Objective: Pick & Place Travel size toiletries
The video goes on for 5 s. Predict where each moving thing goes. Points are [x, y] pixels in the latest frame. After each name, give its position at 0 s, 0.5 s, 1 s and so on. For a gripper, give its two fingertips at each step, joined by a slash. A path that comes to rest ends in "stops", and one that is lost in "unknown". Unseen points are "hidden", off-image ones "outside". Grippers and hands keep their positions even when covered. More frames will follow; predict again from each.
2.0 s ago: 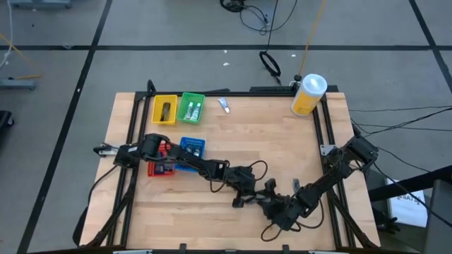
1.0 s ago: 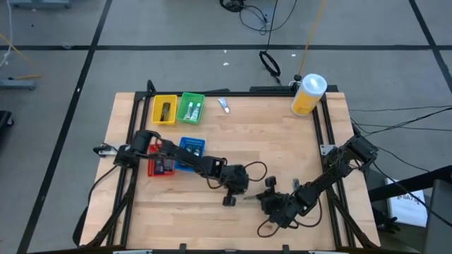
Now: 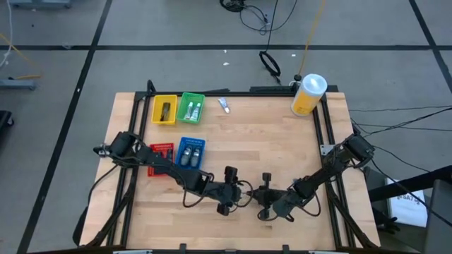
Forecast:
dark olive toiletry tube: [244, 193] [242, 193] [240, 193] hidden hidden hidden [166, 111] stops
gray toiletry tube: [297, 187] [297, 187] [297, 187] [297, 187] [297, 187] [297, 187] hidden hidden [241, 205] stops
robot's left gripper: [245, 185]/[242, 197] [242, 185]/[241, 191] [237, 184]/[237, 185] [181, 131]/[182, 131] [158, 114]/[158, 114] [159, 110]/[165, 113] [198, 119]/[205, 127] [229, 164]/[230, 177] [242, 183]/[239, 195] [238, 200]/[237, 203] [244, 203]/[243, 203]
robot's right gripper: [247, 194]/[247, 193] [247, 192]/[247, 192] [246, 195]/[246, 189] [248, 201]/[249, 189] [249, 202]/[249, 190] [249, 201]/[249, 190] [273, 193]/[274, 187] [292, 191]/[292, 191] [251, 207]/[251, 207] [255, 208]/[255, 208] [252, 213]/[249, 203]

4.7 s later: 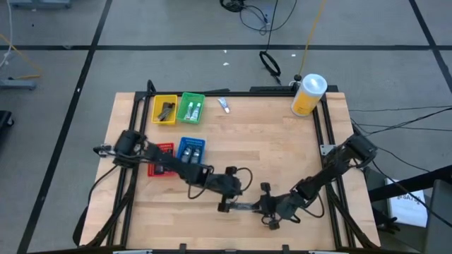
gray toiletry tube: [243, 207] [242, 207] [241, 207] [243, 207] [242, 205] [241, 199] [239, 193] [239, 191] [239, 191] hidden hidden
robot's left gripper: [242, 194]/[242, 195] [242, 203]/[242, 204] [241, 202]/[241, 203] [241, 202]/[241, 202] [244, 202]/[243, 203] [236, 182]/[236, 183] [241, 194]/[239, 200] [238, 183]/[236, 191] [233, 186]/[233, 186] [185, 131]/[186, 131] [160, 113]/[161, 113]
robot's right gripper: [252, 211]/[251, 208] [250, 210]/[248, 201] [249, 202]/[248, 194] [248, 198]/[247, 191] [247, 197]/[245, 192] [247, 197]/[247, 196] [241, 190]/[241, 189] [241, 189]/[241, 188] [244, 191]/[245, 184] [255, 187]/[257, 177] [255, 188]/[257, 178]

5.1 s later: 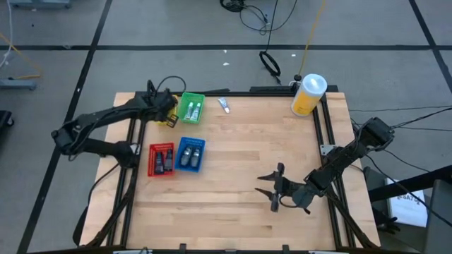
robot's left gripper: [161, 112]/[162, 113] [161, 100]/[170, 105] [188, 109]/[193, 117] [175, 117]/[181, 127] [171, 116]/[175, 120] [171, 117]/[171, 118] [160, 102]/[160, 102] [162, 109]/[164, 110] [200, 93]/[206, 100] [228, 104]/[231, 112] [224, 104]/[231, 113]

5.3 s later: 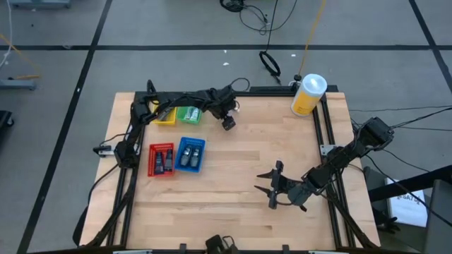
robot's left gripper: [226, 114]/[231, 121] [227, 105]/[230, 115] [231, 96]/[231, 105] [228, 104]/[227, 110] [220, 108]/[220, 110] [228, 97]/[229, 101] [234, 103]/[234, 105] [231, 104]/[231, 104] [235, 108]/[236, 109] [235, 128]/[235, 128] [219, 154]/[219, 155]
robot's right gripper: [255, 185]/[257, 177] [255, 186]/[257, 177] [255, 186]/[257, 177] [255, 186]/[257, 177] [255, 188]/[256, 179] [255, 188]/[256, 179] [255, 188]/[256, 179] [255, 190]/[256, 180] [255, 190]/[256, 180] [253, 180]/[255, 171] [243, 136]/[248, 127]

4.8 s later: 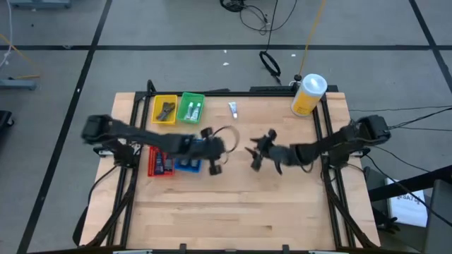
white toothpaste tube: [233, 109] [233, 109] [233, 109] [230, 129] [212, 133] hidden [206, 132] [206, 131] [201, 122] [195, 110] hidden
robot's left gripper: [227, 149]/[227, 149] [211, 156]/[211, 157] [211, 159]/[211, 160] [214, 148]/[215, 154] [239, 155]/[238, 168] [228, 131]/[230, 142] [211, 122]/[212, 130] [210, 127]/[210, 132] [210, 107]/[210, 109] [194, 100]/[195, 101] [194, 96]/[200, 103]
robot's right gripper: [245, 148]/[249, 140] [229, 123]/[237, 114] [233, 118]/[237, 114] [235, 126]/[236, 125] [247, 160]/[247, 160] [249, 161]/[249, 161] [249, 165]/[249, 165] [249, 165]/[249, 165] [249, 165]/[250, 165] [249, 165]/[250, 165] [257, 165]/[257, 165]

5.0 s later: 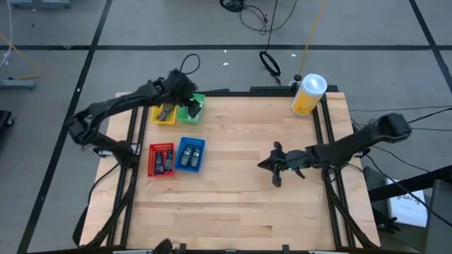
robot's left gripper: [194, 96]/[200, 103] [206, 115]/[209, 122] [199, 133]/[200, 140] [174, 128]/[175, 134] [172, 129]/[173, 135] [173, 139]/[172, 145] [177, 143]/[177, 149] stops
robot's right gripper: [257, 165]/[257, 165] [280, 162]/[280, 162] [283, 160]/[283, 160] [283, 159]/[283, 159] [283, 159]/[283, 159] [283, 159]/[283, 159] [283, 159]/[283, 159] [283, 159]/[283, 159] [283, 152]/[283, 152] [283, 147]/[283, 147] [283, 147]/[283, 147]

